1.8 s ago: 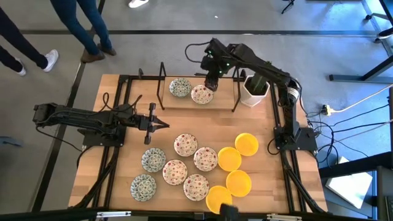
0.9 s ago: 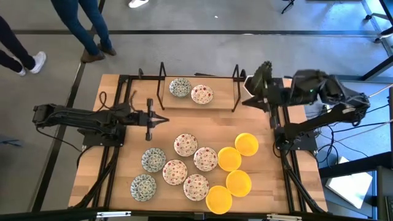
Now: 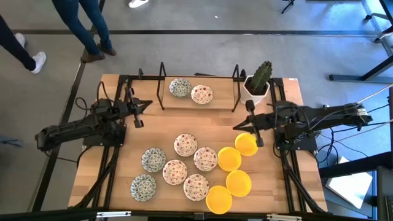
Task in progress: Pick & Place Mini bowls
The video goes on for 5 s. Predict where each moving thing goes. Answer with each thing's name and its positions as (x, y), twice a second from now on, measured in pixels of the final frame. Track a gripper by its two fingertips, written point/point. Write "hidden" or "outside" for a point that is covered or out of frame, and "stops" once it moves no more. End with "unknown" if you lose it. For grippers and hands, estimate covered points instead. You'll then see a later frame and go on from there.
yellow bowl: (247, 144) (247, 144) (247, 144) (247, 144) (247, 144) (247, 144) (247, 144) (247, 145) (245, 141) (242, 136) (243, 133)
robot's right gripper: (234, 127)/(234, 127) (233, 134)/(233, 133) (233, 134)/(232, 133) (240, 124)/(240, 123) (242, 136)/(242, 129) (241, 140)/(241, 131) (242, 141)/(241, 133) (242, 142)/(241, 135) (242, 136)/(242, 135) (240, 122)/(240, 122) (246, 120)/(246, 120)

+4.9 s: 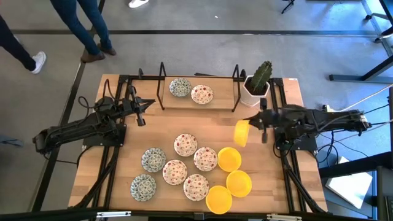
yellow bowl: (241, 133) (248, 132) (242, 125) (232, 117) (223, 105) (213, 79) (216, 69) (221, 76) (221, 81) (220, 83) (219, 85)
robot's right gripper: (244, 120)/(244, 120) (248, 121)/(248, 121) (247, 122)/(247, 122) (250, 116)/(250, 115) (223, 91)/(223, 91) (215, 55)/(215, 55) (221, 55)/(221, 55) (223, 68)/(223, 68) (224, 71)/(224, 71) (222, 74)/(222, 74) (222, 75)/(222, 73)

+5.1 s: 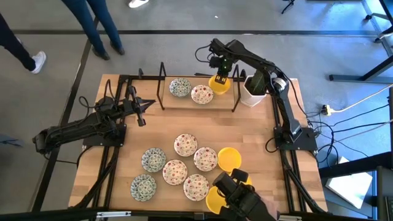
robot's left gripper: (156, 100)/(156, 100) (156, 100)/(156, 100) (156, 100)/(156, 100) (156, 100)/(156, 100) (156, 100)/(156, 100) (156, 100)/(156, 100) (156, 100)/(156, 100) (156, 100)/(156, 100) (156, 100)/(156, 100) (155, 99)/(155, 100) (163, 108)/(163, 108)
robot's right gripper: (222, 74)/(223, 72) (222, 73)/(223, 71) (221, 72)/(222, 69) (219, 73)/(220, 70) (213, 63)/(213, 63) (253, 79)/(253, 78) (255, 102)/(255, 102) (258, 121)/(258, 120) stops

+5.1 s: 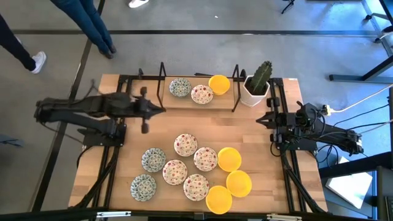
blue-green patterned bowl: (154, 160) (154, 160) (154, 160) (154, 160) (154, 160) (154, 160) (154, 156) (155, 151) (156, 146) (157, 140) (158, 134)
robot's left gripper: (166, 110)/(166, 110) (162, 132)/(162, 134) (155, 137)/(153, 147) (156, 142)/(154, 152) (157, 144)/(155, 153) (158, 149)/(156, 154) (155, 152)/(155, 153) (159, 138)/(158, 138) (165, 137)/(165, 137) (162, 126)/(162, 126) (157, 123)/(157, 123)

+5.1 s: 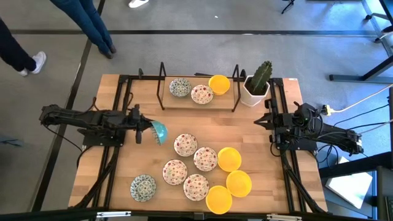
blue-green patterned bowl: (158, 133) (167, 110) (176, 87) (182, 71) (181, 77) (180, 81) (180, 83) (179, 86) stops
robot's left gripper: (157, 122)/(157, 123) (154, 99)/(154, 99) (164, 64)/(165, 65) (177, 60)/(178, 61) (175, 70)/(175, 71) (176, 75)/(176, 76) (177, 77)/(177, 77) (176, 80)/(176, 80) (176, 81)/(177, 82) (175, 81)/(177, 85) (177, 76)/(178, 82)

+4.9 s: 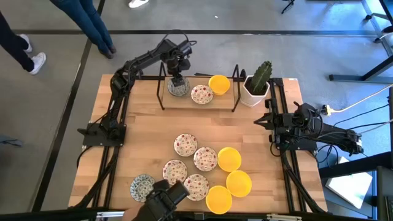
robot's left gripper: (176, 77)/(178, 83) (175, 76)/(177, 81) (176, 79)/(176, 80) (161, 98)/(161, 98) (156, 110)/(156, 110) (146, 120)/(146, 120) (153, 122)/(153, 122) stops
robot's right gripper: (253, 123)/(253, 123) (253, 123)/(253, 123) (253, 123)/(253, 123) (253, 123)/(253, 123) (253, 123)/(253, 123) (253, 123)/(253, 123) (253, 123)/(253, 122) (253, 123)/(253, 122) (250, 119)/(250, 119) (211, 110)/(211, 110) (189, 126)/(189, 121)

